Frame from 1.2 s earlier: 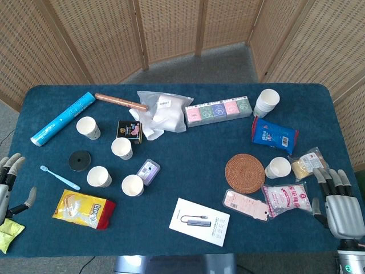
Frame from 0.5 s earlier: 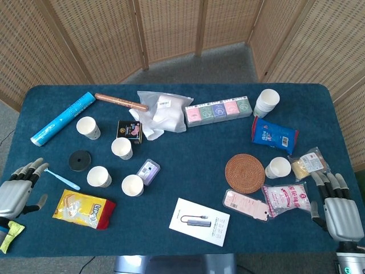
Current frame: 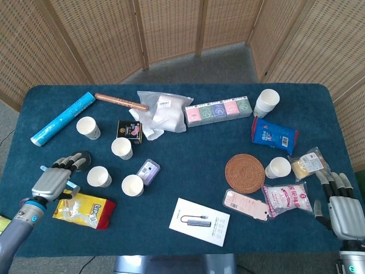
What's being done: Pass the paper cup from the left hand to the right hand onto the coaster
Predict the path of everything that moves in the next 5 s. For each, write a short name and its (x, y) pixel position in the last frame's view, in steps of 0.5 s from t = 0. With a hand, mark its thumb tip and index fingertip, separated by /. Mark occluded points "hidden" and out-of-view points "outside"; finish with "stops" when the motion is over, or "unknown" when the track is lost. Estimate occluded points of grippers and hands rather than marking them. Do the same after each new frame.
white paper cup: (99, 177) (99, 177) (99, 177) (100, 174) (115, 160) (154, 150) (186, 158) (198, 163) (202, 162) stops
left robot hand: (79, 187)/(85, 159) (95, 189)/(104, 162) (103, 190)/(111, 163) (104, 180)/(112, 162) (119, 164)/(127, 148) (157, 156)/(166, 139) (189, 164)/(198, 149) (201, 169)/(213, 150) (193, 161)/(207, 135) (145, 159)/(155, 127) (72, 170)/(76, 134)
right robot hand: (317, 200)/(315, 171) (321, 202)/(322, 172) (322, 204)/(323, 174) (319, 205)/(320, 175) (313, 208)/(312, 178) (310, 213)/(307, 182) (319, 215)/(317, 183) (326, 215)/(325, 183) (322, 209)/(321, 178) (295, 198)/(292, 167) (253, 187)/(246, 155)

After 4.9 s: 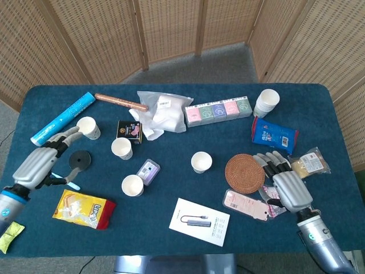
white paper cup: (201, 162) (201, 162) (201, 162) (201, 162) (202, 164) (202, 167) (222, 160) (244, 166) (251, 169) stops
left robot hand: (78, 169)/(82, 134) (50, 172)/(51, 135) (47, 171)/(48, 135) (46, 171)/(46, 135) (44, 172)/(44, 137) (42, 175)/(42, 140) (48, 175)/(50, 140) (55, 176)/(58, 142) (54, 177)/(56, 142) stops
right robot hand: (260, 189)/(254, 156) (224, 180)/(213, 152) (205, 176)/(192, 151) (201, 177)/(188, 151) (201, 177)/(190, 155) (201, 176)/(193, 159) (220, 167)/(214, 150) (242, 173)/(238, 154) (249, 177)/(244, 158) (249, 179)/(243, 156) (247, 181)/(239, 152)

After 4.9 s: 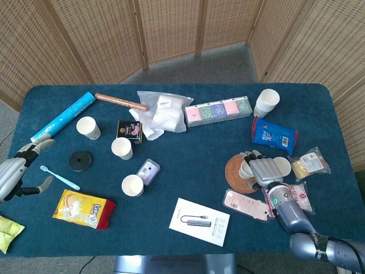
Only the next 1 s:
left robot hand: (52, 176)/(54, 141) (53, 178)/(54, 142) (46, 181)/(44, 146)
right robot hand: (249, 182)/(241, 154) (240, 174)/(234, 144) (256, 156)/(261, 123)

